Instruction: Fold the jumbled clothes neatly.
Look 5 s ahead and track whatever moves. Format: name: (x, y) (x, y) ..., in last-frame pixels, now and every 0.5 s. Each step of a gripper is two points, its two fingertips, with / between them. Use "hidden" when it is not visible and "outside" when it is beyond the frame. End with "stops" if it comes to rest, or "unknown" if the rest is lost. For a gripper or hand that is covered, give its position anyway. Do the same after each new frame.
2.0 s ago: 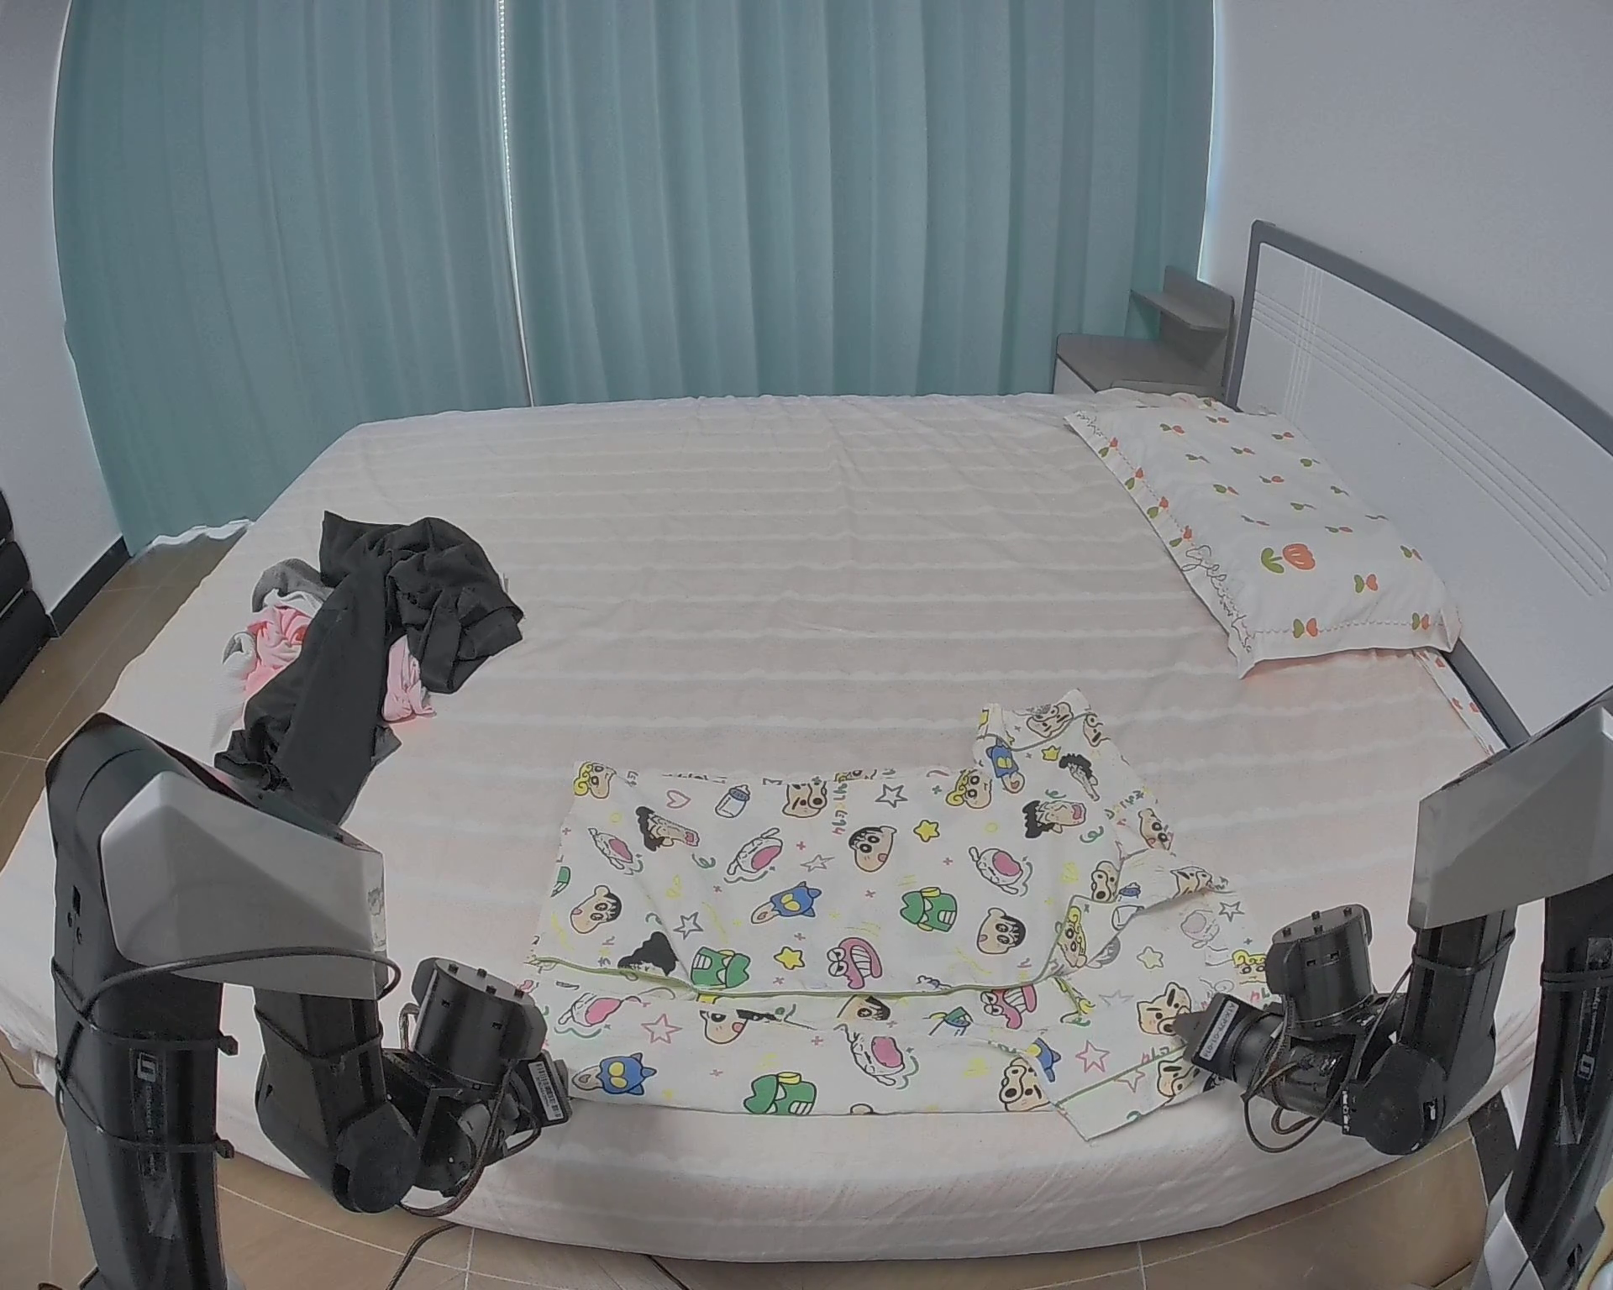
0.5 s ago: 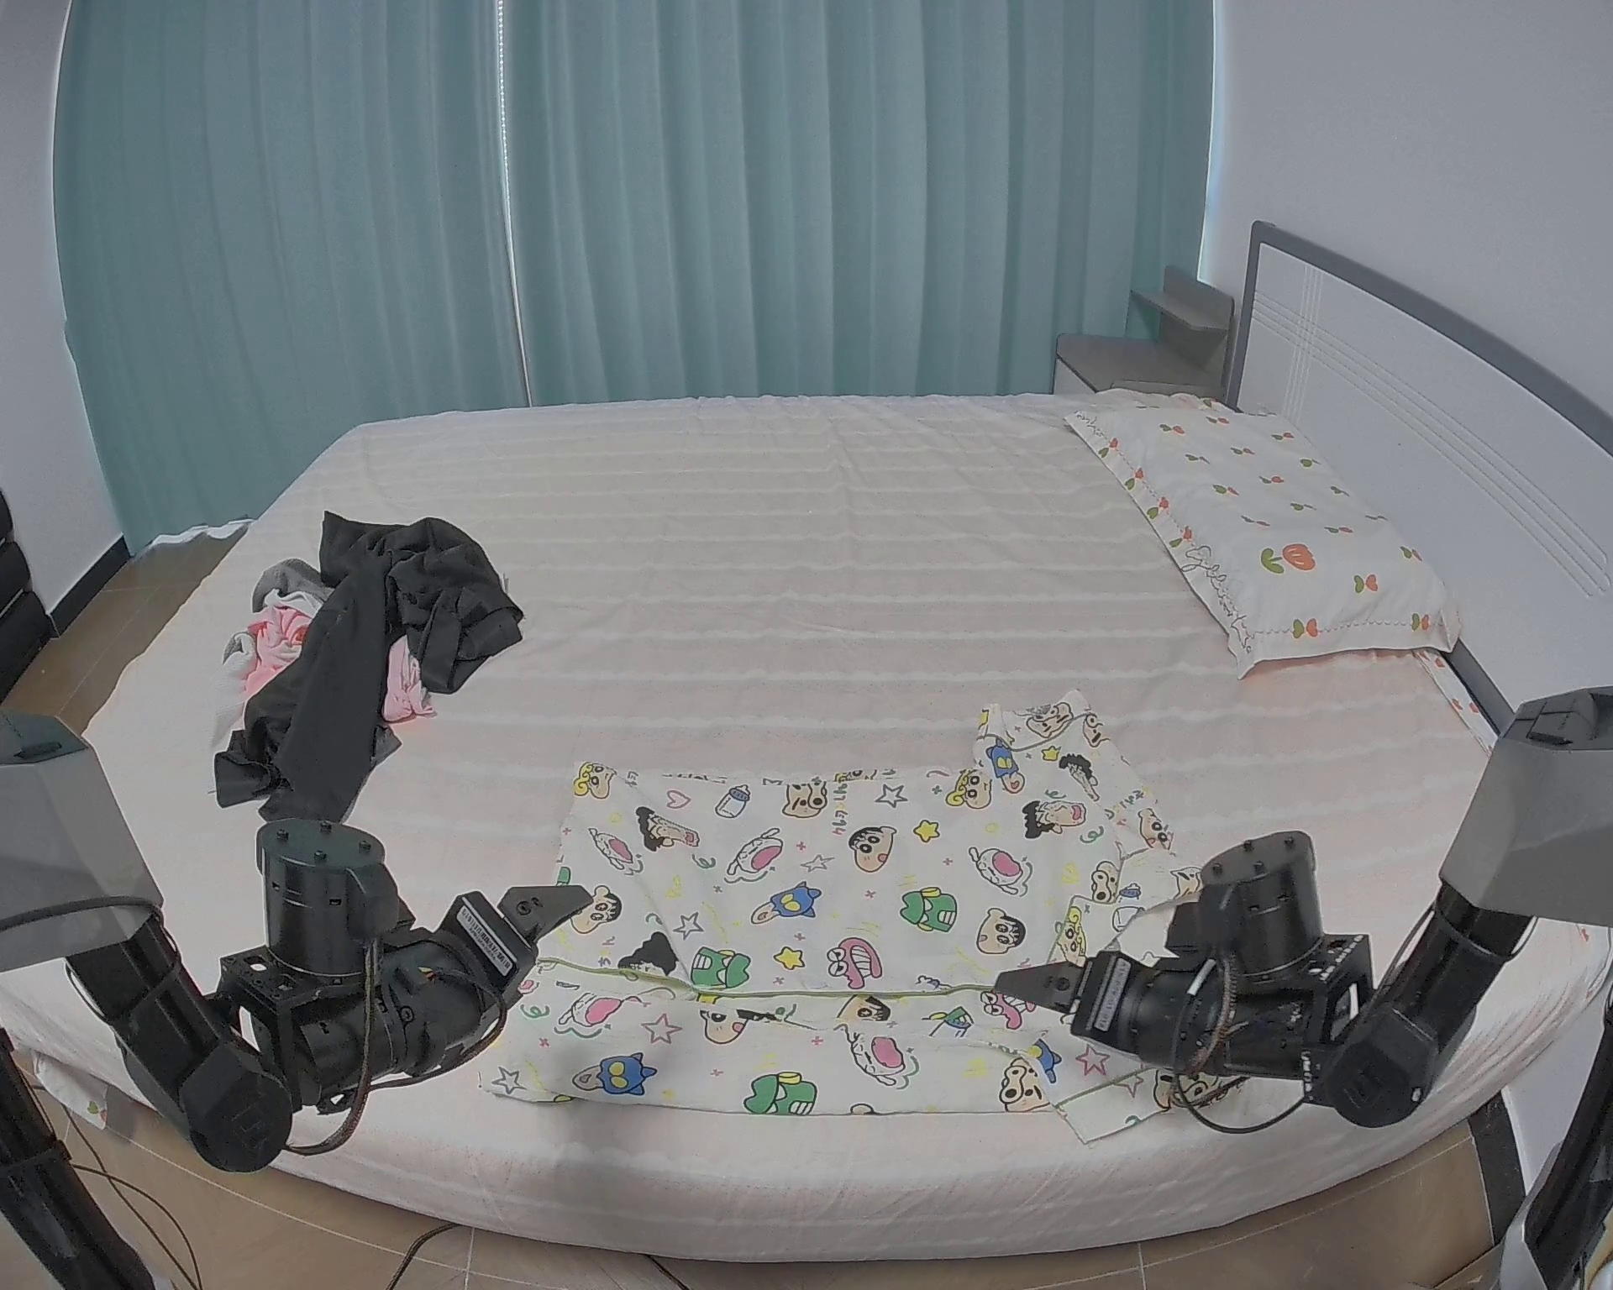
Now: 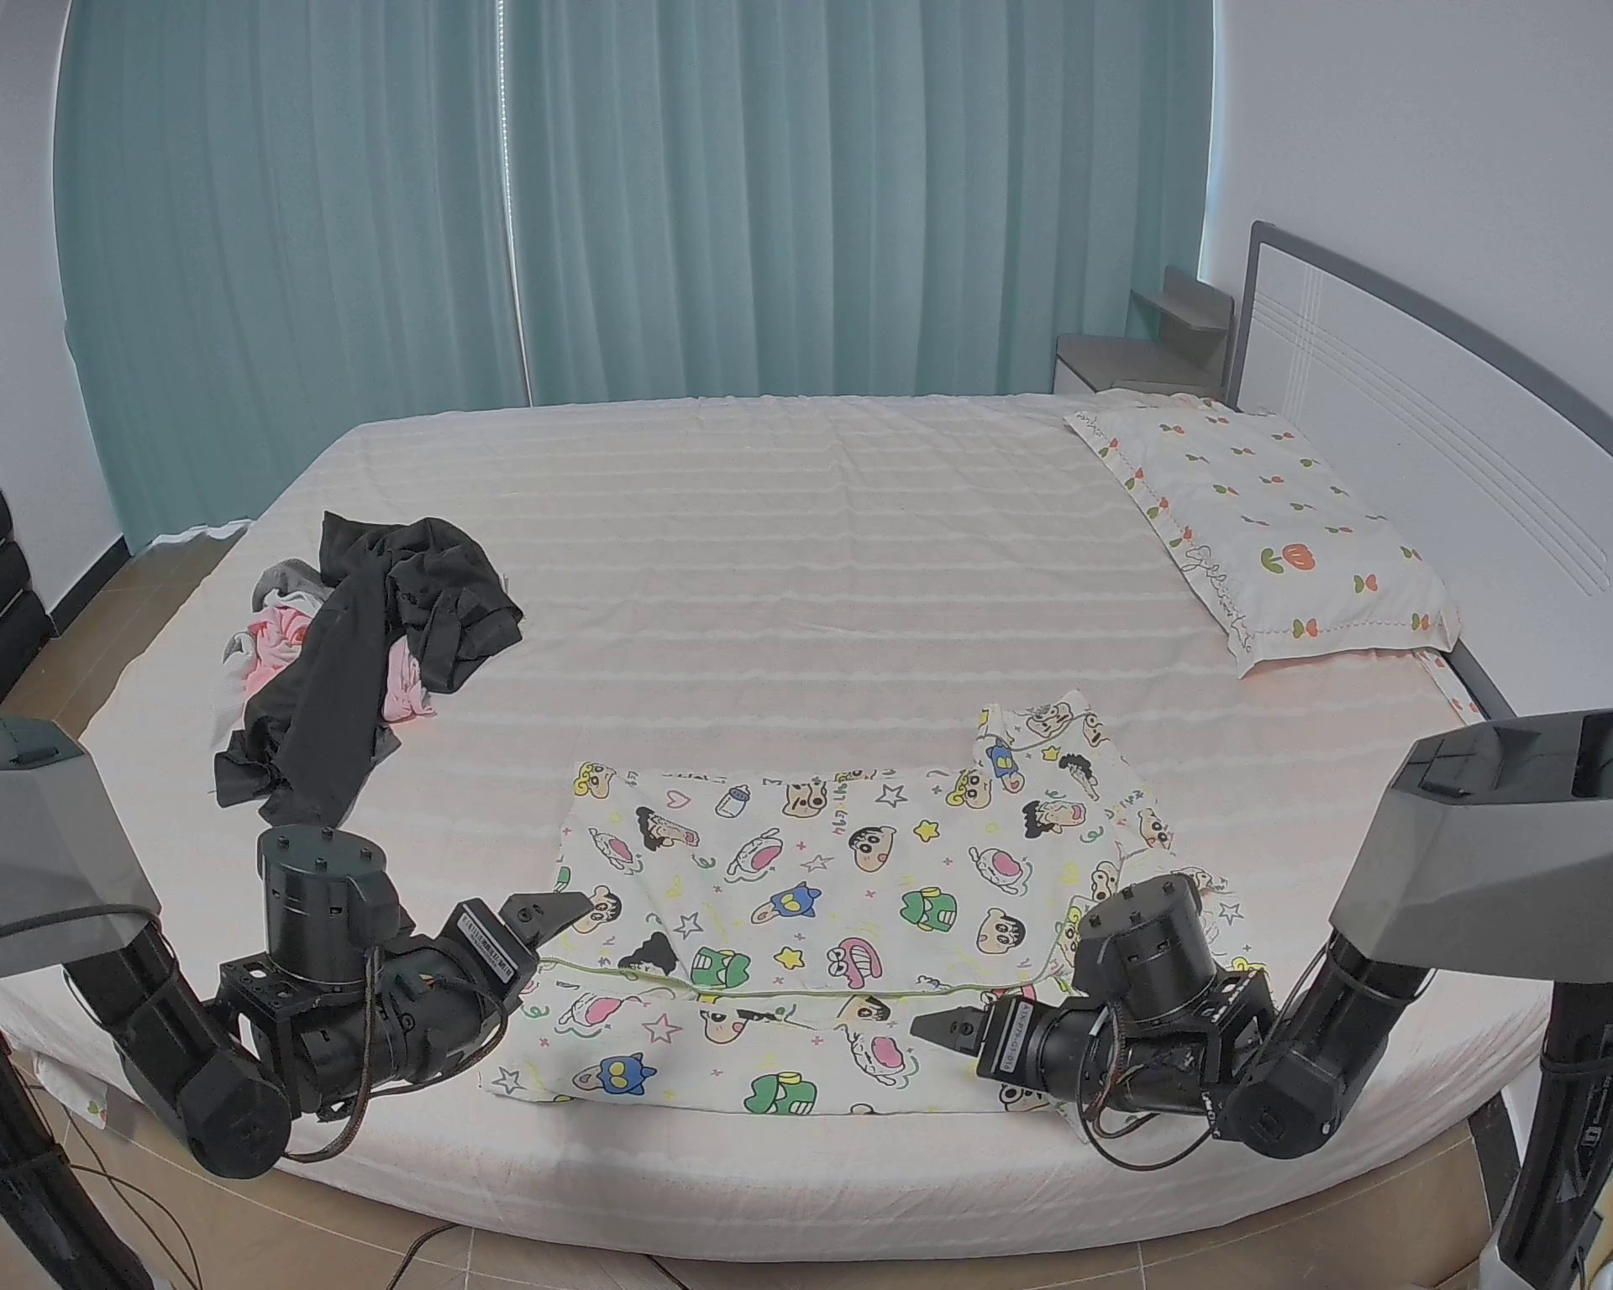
white cartoon-print pajama shirt: (885, 937) (885, 937) (885, 937) (886, 935) (887, 933) (889, 954) (891, 991) (892, 1008) (892, 1008) (894, 1026) (895, 1043)
robot's left gripper: (515, 998)/(584, 908) (516, 999)/(584, 909) (515, 999)/(584, 909) (516, 999)/(584, 910) (517, 997)/(586, 907) (516, 989)/(583, 898) (516, 990)/(584, 899) (517, 989)/(584, 898) (519, 990)/(588, 899) (521, 994)/(591, 905) (531, 1004)/(612, 925)
robot's right gripper: (919, 1026)/(1021, 1058) (909, 1052)/(1020, 1066) (897, 1006)/(1008, 1024) (905, 971)/(1015, 995) (903, 1004)/(1016, 1027) (1138, 876)/(1211, 939) (1203, 866)/(1255, 935) (1199, 895)/(1251, 963) (1199, 898)/(1251, 966) stops

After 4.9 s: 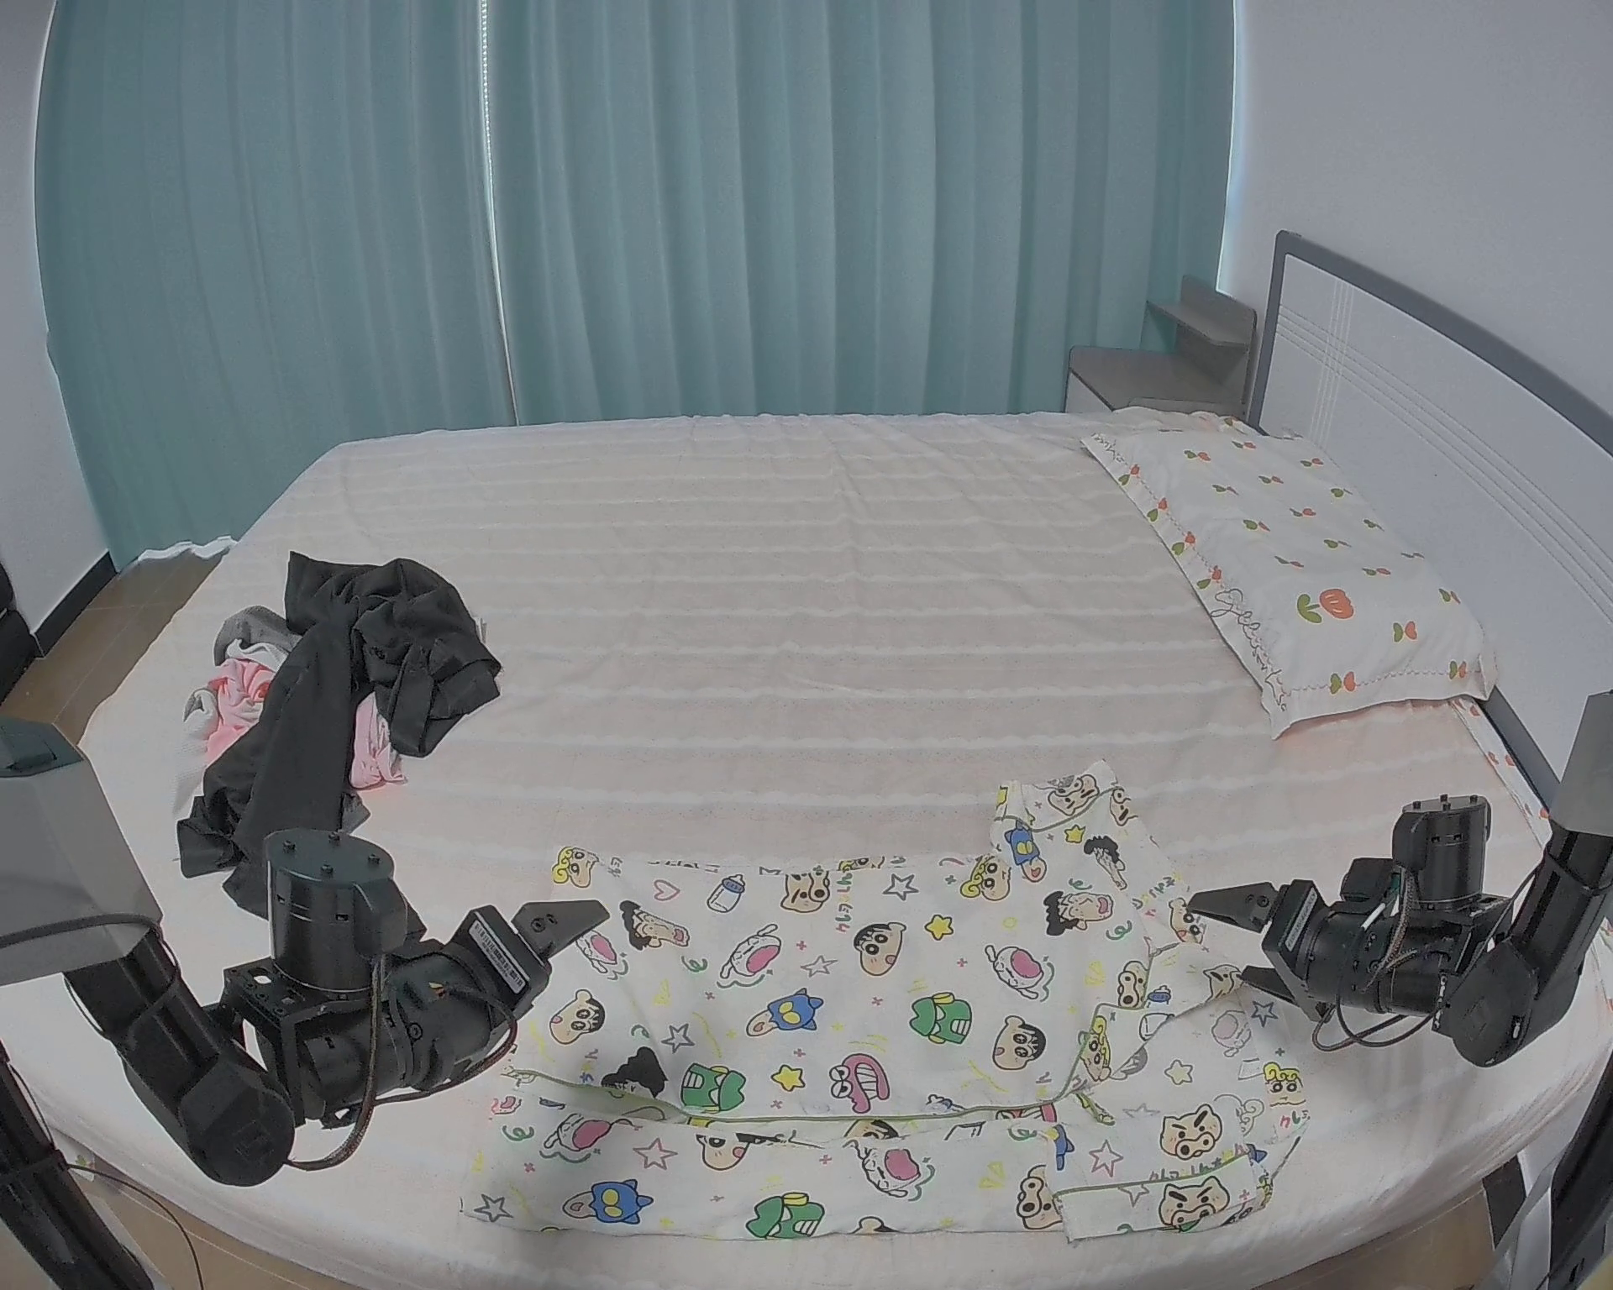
robot's left gripper: (531, 1005)/(606, 921) (523, 960)/(618, 885) (509, 809)/(604, 729) (500, 819)/(595, 769) (516, 879)/(606, 857) (531, 899)/(615, 880) (549, 891)/(633, 874) (593, 883)/(597, 883) (578, 886)/(583, 885) stops
robot's right gripper: (1193, 905)/(1244, 972) (1190, 912)/(1242, 979) (1188, 915)/(1240, 982) (1184, 918)/(1237, 984) (1181, 923)/(1234, 988) (1177, 932)/(1231, 995) (1175, 934)/(1230, 997) (1176, 938)/(1231, 1001) (1159, 842)/(1214, 907) (1120, 777)/(1193, 819) (1104, 831)/(1180, 858)

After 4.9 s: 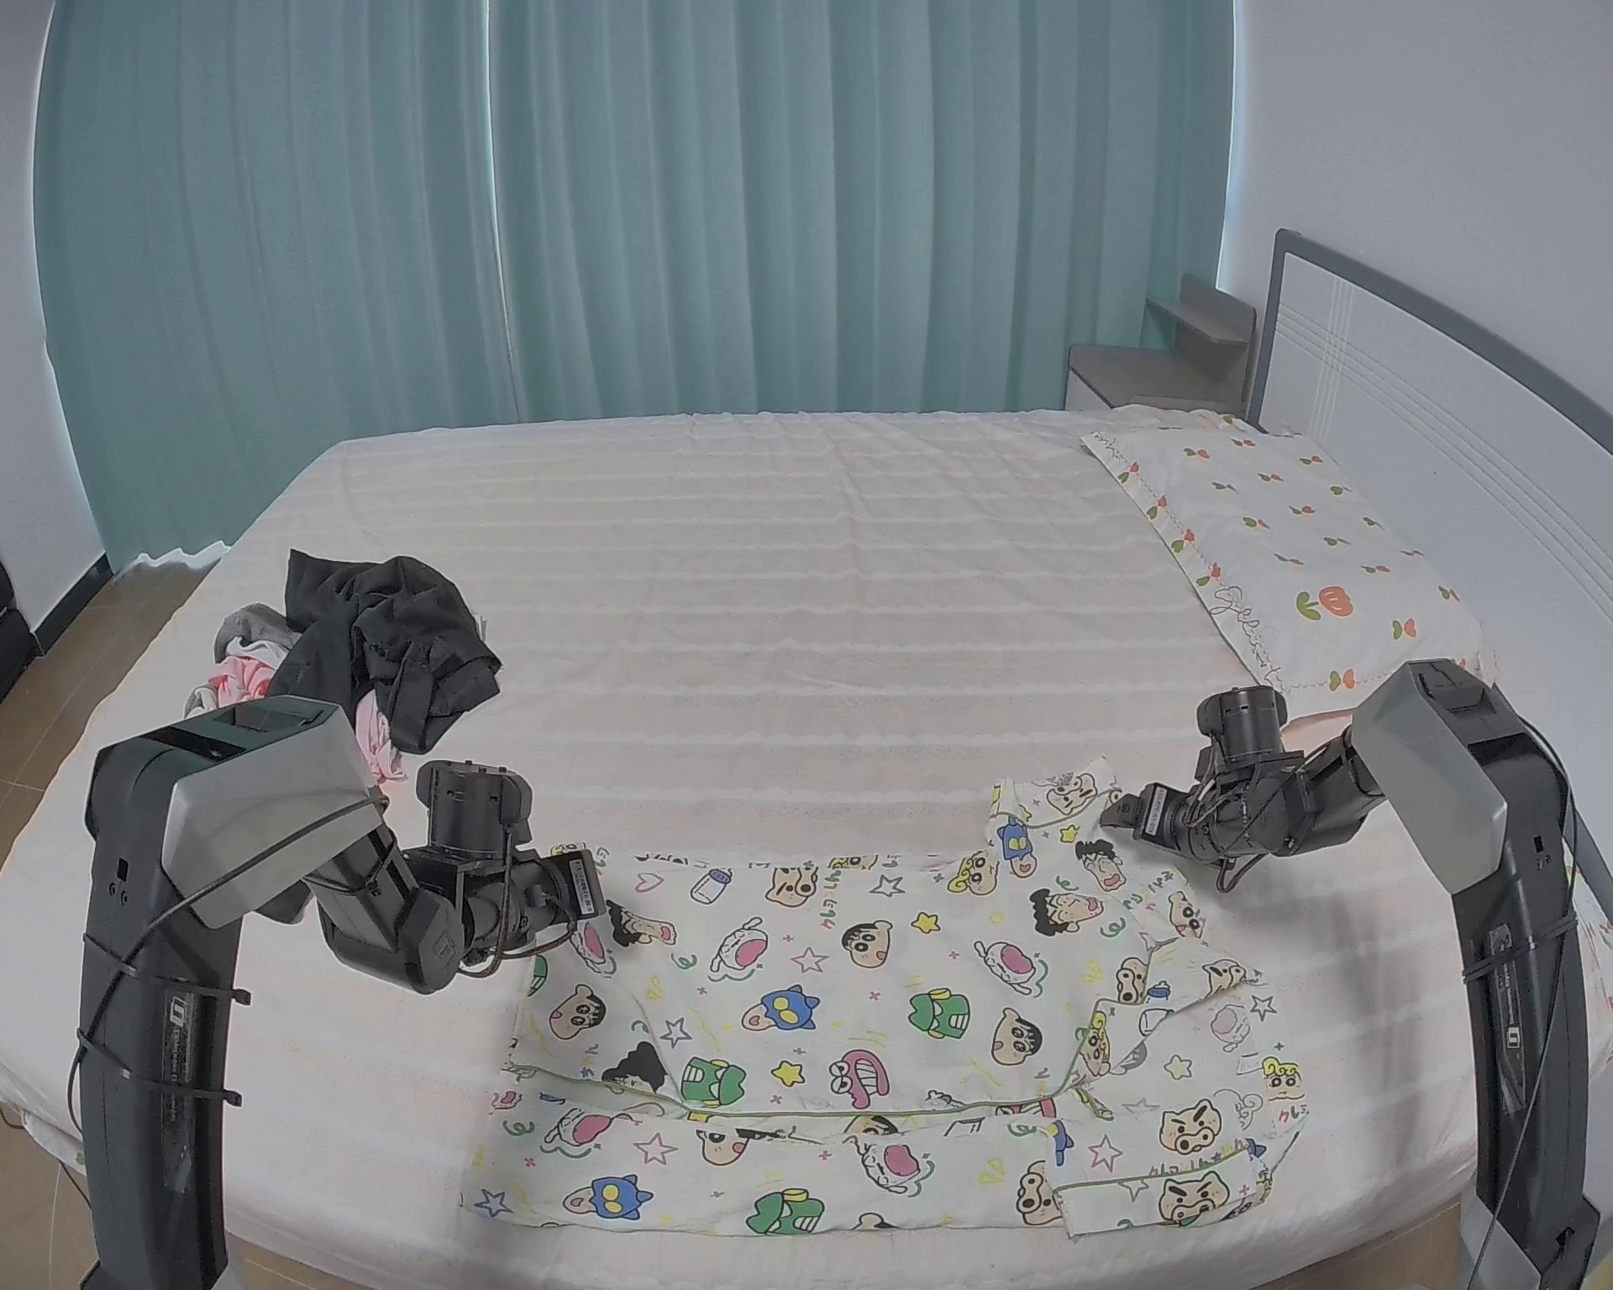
white cartoon-print pajama shirt: (892, 1041) (892, 1041) (892, 1041) (892, 1041) (892, 1041) (892, 1043) (891, 1047) (888, 1065) (887, 1092) (887, 1110) (887, 1111)
robot's left gripper: (578, 881)/(582, 880) (578, 880)/(583, 879) (577, 881)/(581, 880) (578, 882)/(583, 881) (577, 883)/(581, 882) (567, 873)/(572, 872) (560, 865)/(564, 864) (542, 889)/(547, 888) (533, 967)/(537, 967) (514, 1031)/(559, 1031) (469, 1030)/(566, 1018)
robot's right gripper: (1107, 825)/(1184, 853) (1089, 845)/(1160, 876) (1079, 850)/(1147, 879) (1087, 842)/(1149, 868) (1076, 864)/(1105, 875) (1133, 865)/(1135, 867) (1148, 877)/(1150, 878) (1173, 941)/(1175, 942) (1189, 1030)/(1191, 1030) (1188, 1079)/(1205, 1073) (1201, 1100)/(1271, 1078)

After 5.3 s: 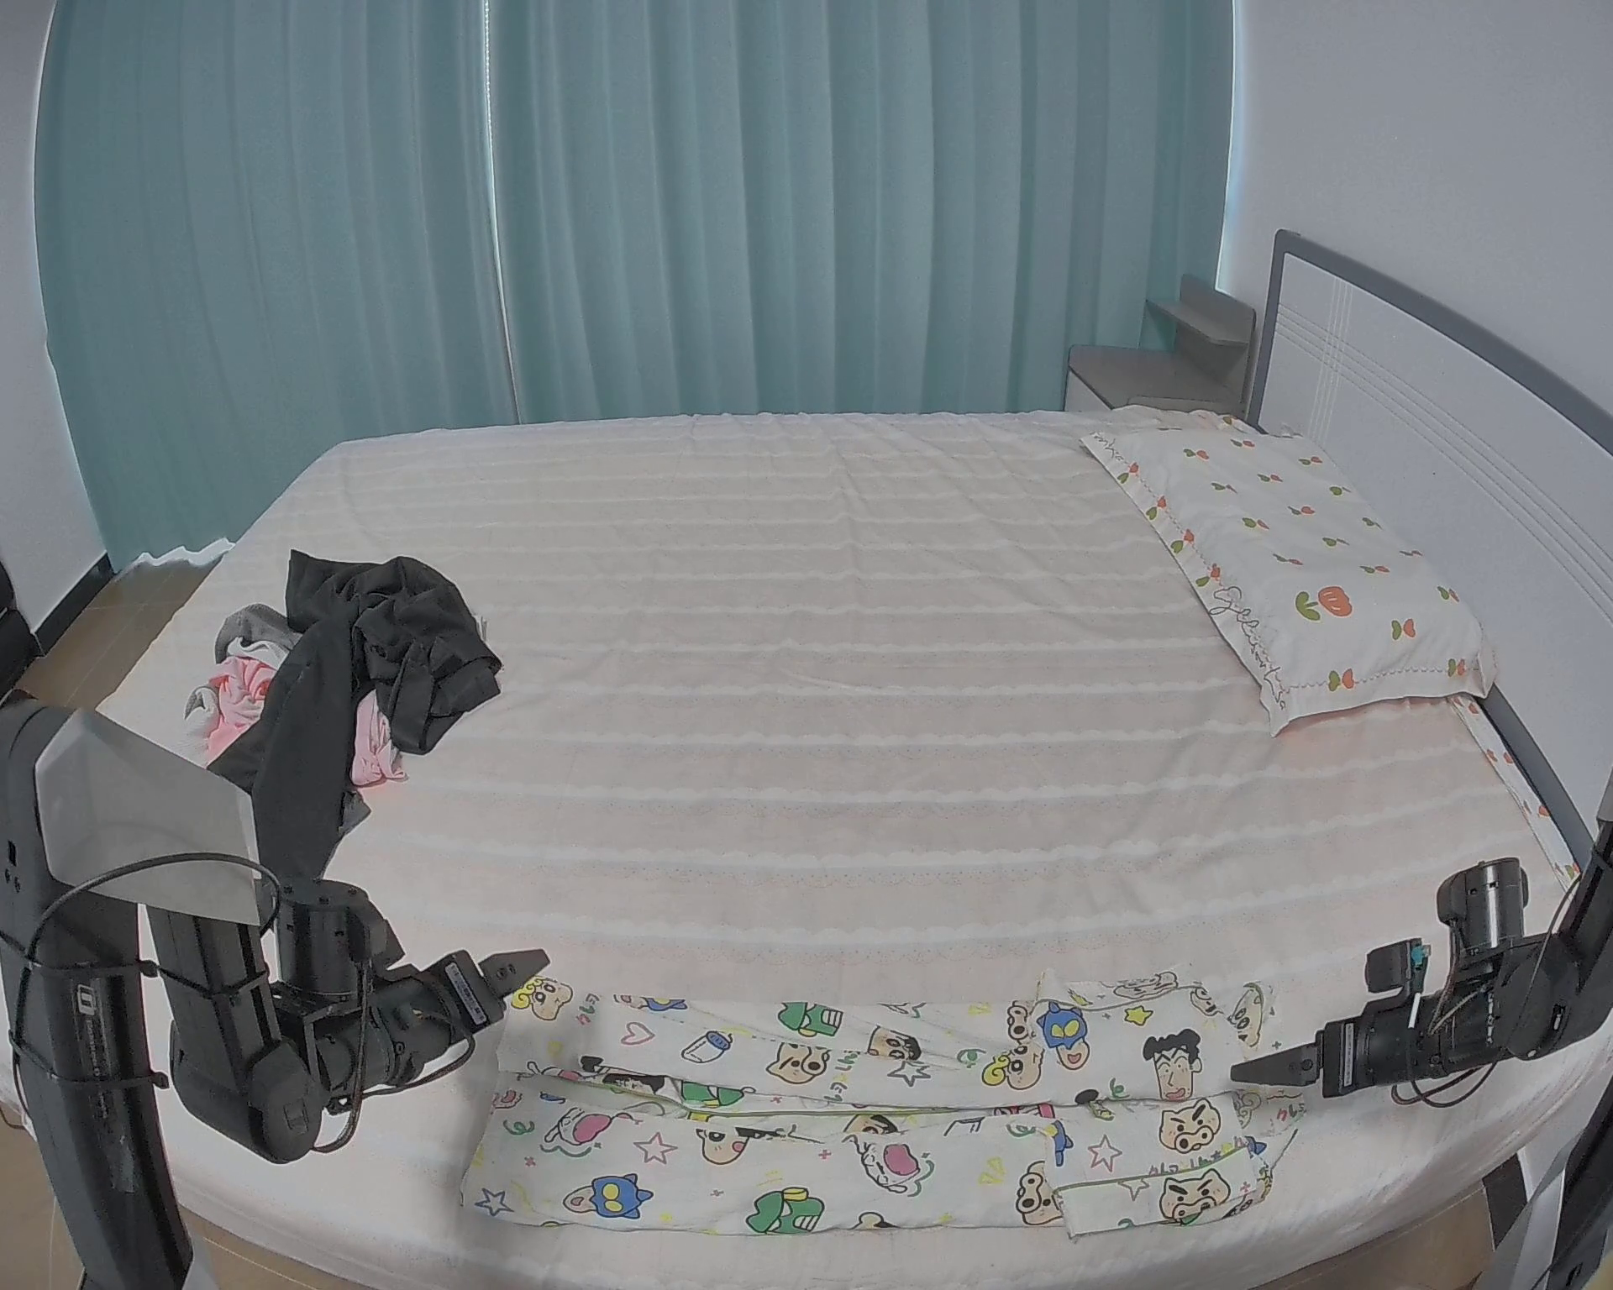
robot's left gripper: (460, 1003)/(537, 951) (456, 981)/(525, 921) stops
robot's right gripper: (1236, 1063)/(1303, 1051) (1167, 977)/(1238, 983) (1159, 1036)/(1235, 1034) (1206, 1070)/(1209, 1070) (1225, 1099)/(1228, 1098) (1198, 1092)/(1272, 1076) (1115, 985)/(1205, 979) (949, 1005)/(1048, 992) (906, 1070)/(1010, 1047) (888, 1106)/(994, 1074) (881, 1122)/(988, 1084)

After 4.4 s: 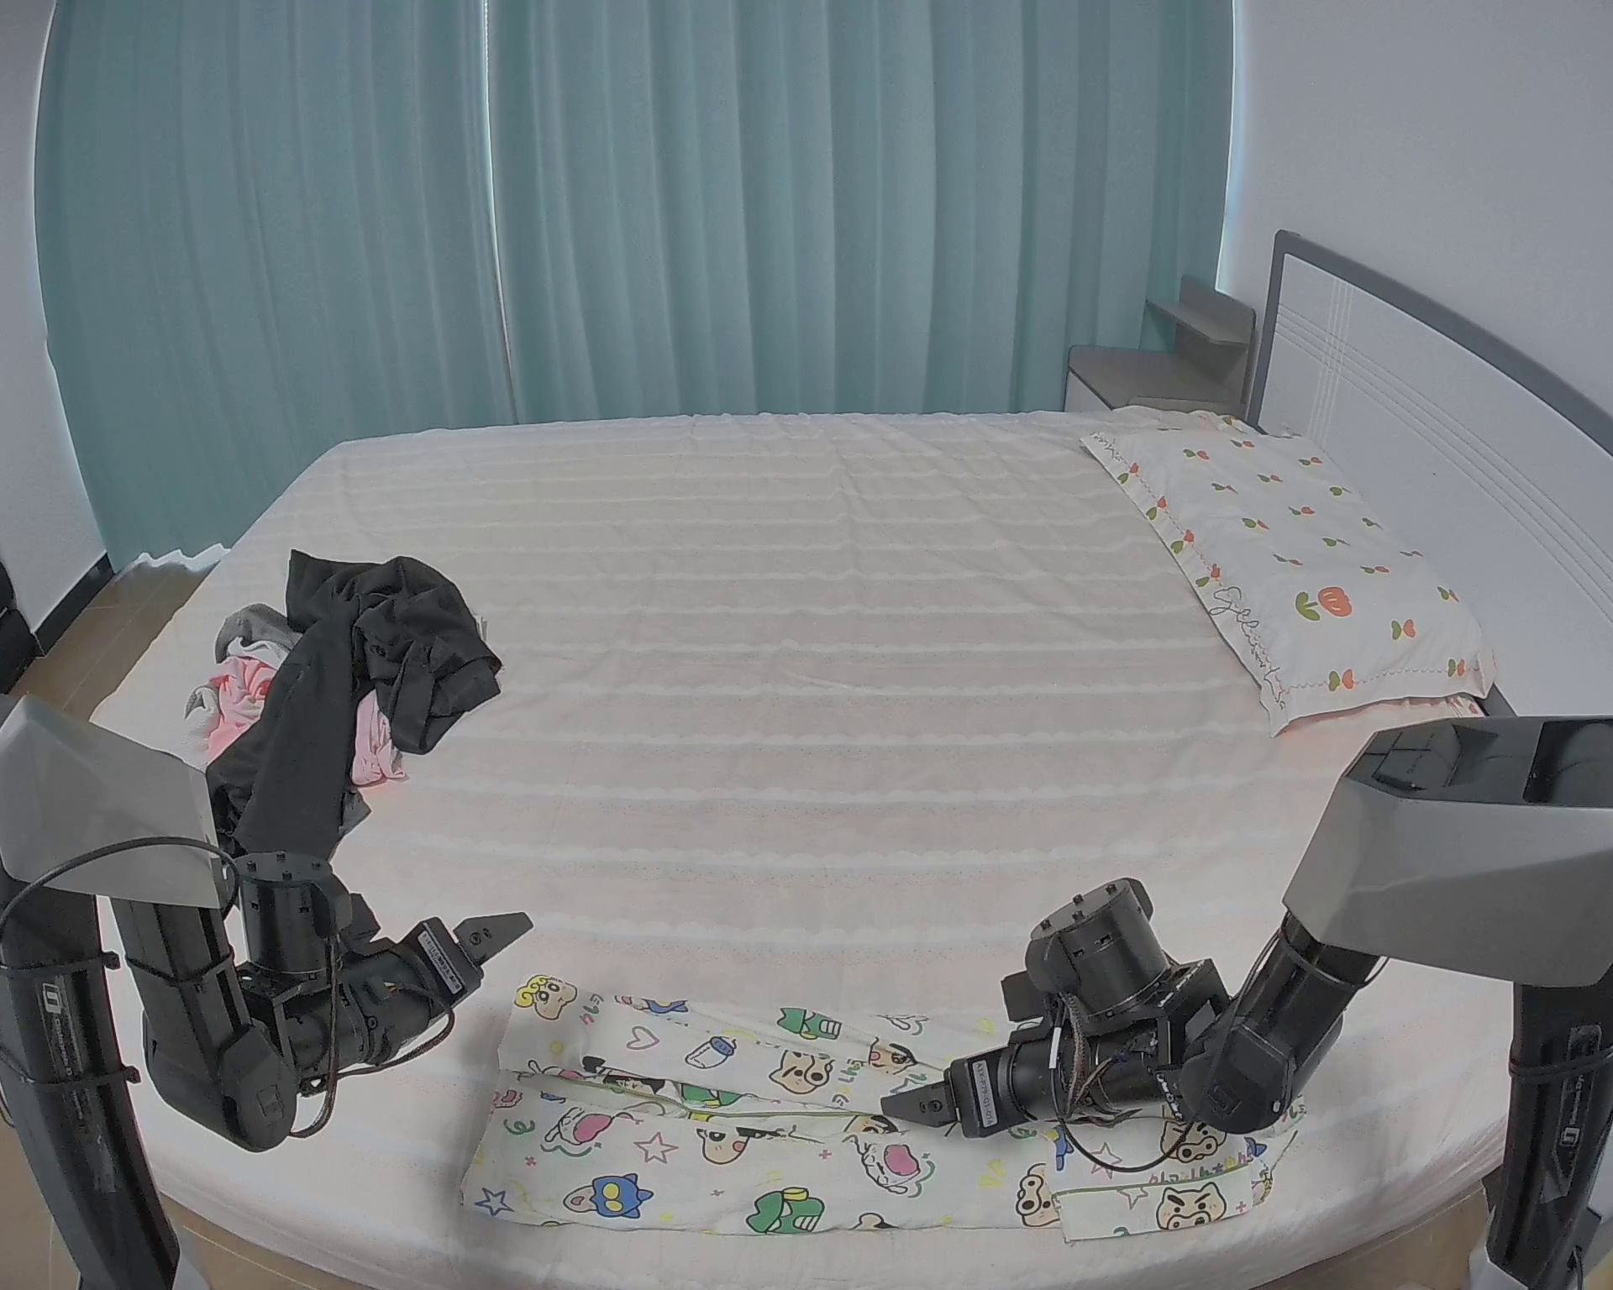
white cartoon-print pajama shirt: (887, 1116) (887, 1116) (887, 1116) (887, 1108) (883, 1066) (910, 1056) (929, 1062) stops
robot's left gripper: (456, 983)/(525, 925) (456, 983)/(525, 925) (458, 983)/(529, 927) (468, 989)/(541, 937) (477, 992)/(555, 944) (478, 989)/(556, 942) (503, 930)/(593, 896) (570, 959)/(665, 958) (582, 987)/(673, 989) (607, 987)/(611, 987) (586, 1030)/(591, 1031)
robot's right gripper: (891, 1099)/(997, 1069) (883, 1128)/(990, 1090) (916, 1042)/(1027, 1028) (1122, 951)/(1202, 995) (1136, 966)/(1204, 1014) (1132, 982)/(1201, 1028) (1142, 962)/(1209, 1009) (1152, 956)/(1216, 1003) (1151, 960)/(1216, 1007) (1146, 968)/(1213, 1014) (1141, 973)/(1206, 1019)

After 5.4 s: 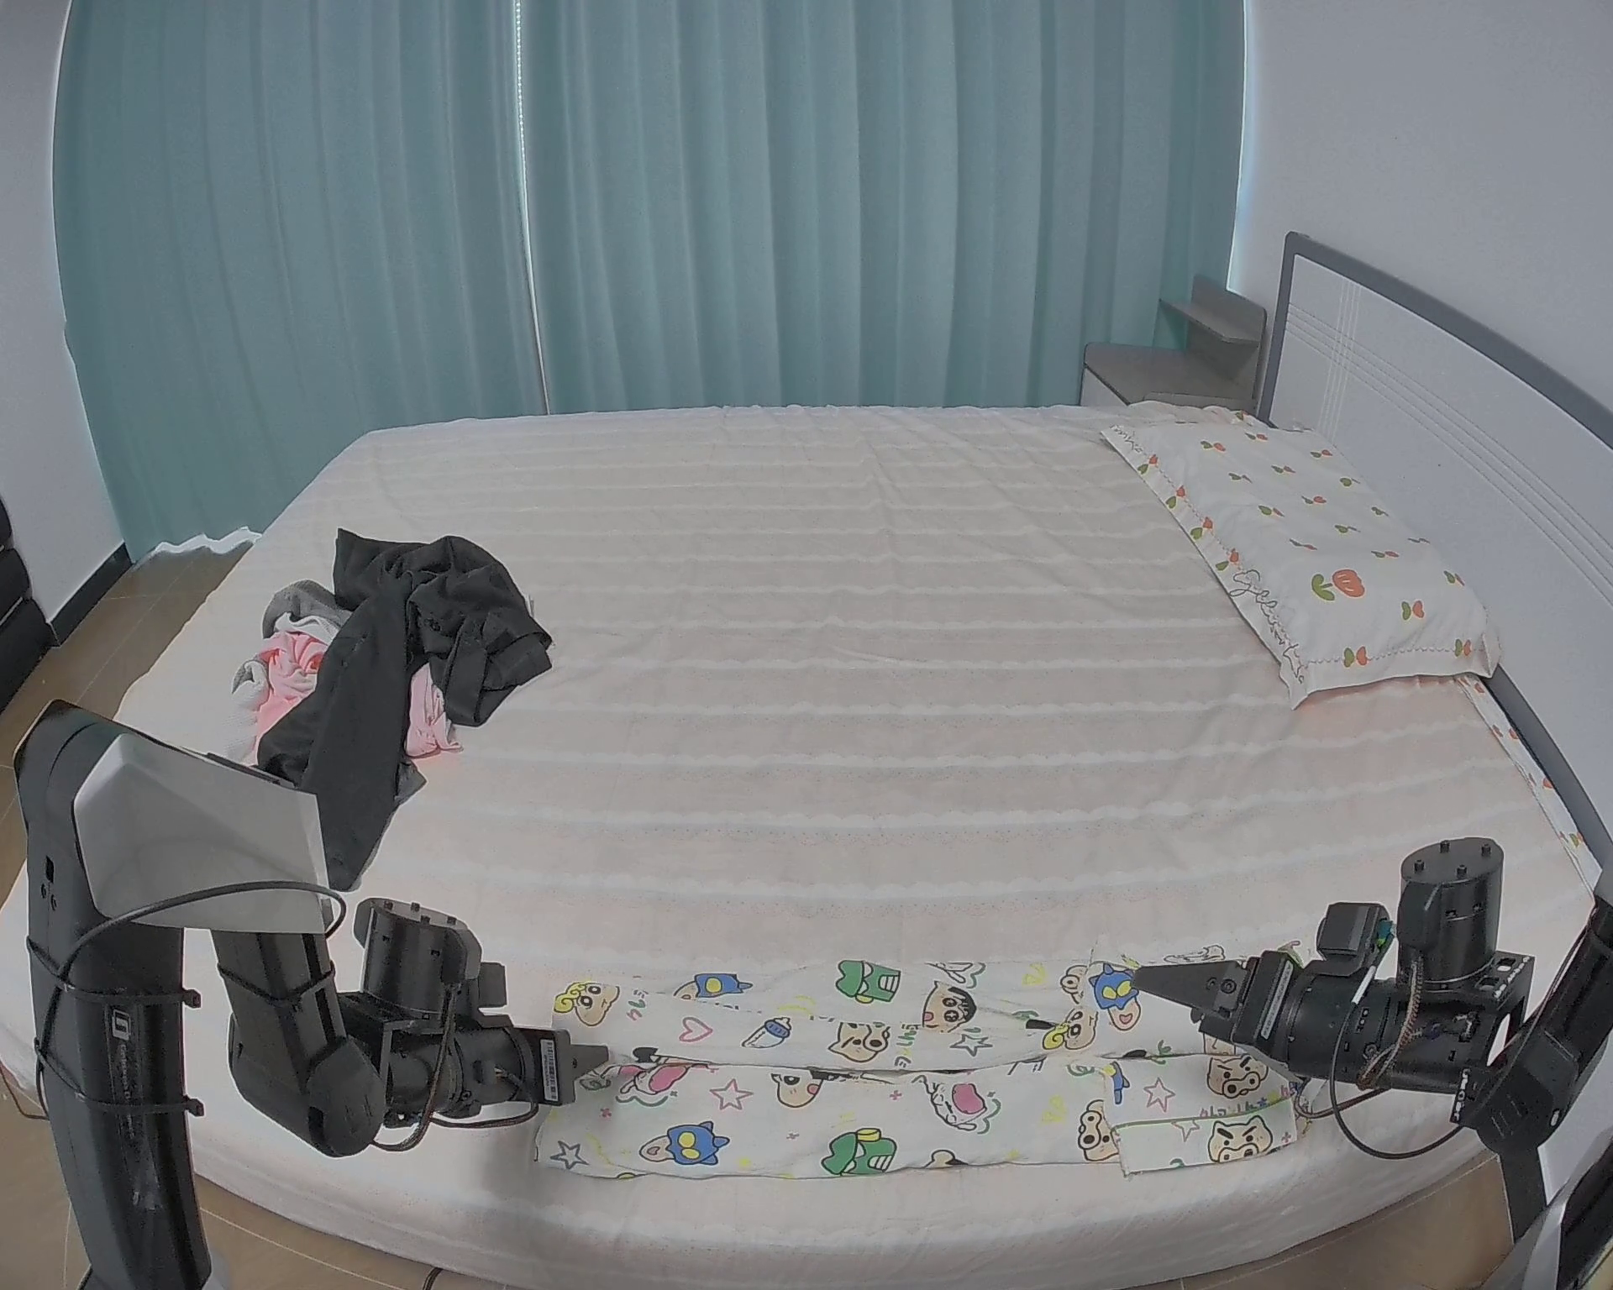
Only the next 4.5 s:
robot's left gripper: (537, 1050)/(608, 1057) (537, 982)/(634, 959) (583, 978)/(677, 958) (623, 960)/(627, 959) (610, 914)/(614, 913) (576, 898)/(580, 898) (560, 954)/(596, 948) (512, 994)/(608, 980) (550, 1018)/(650, 1027) (566, 1038)/(669, 1056)

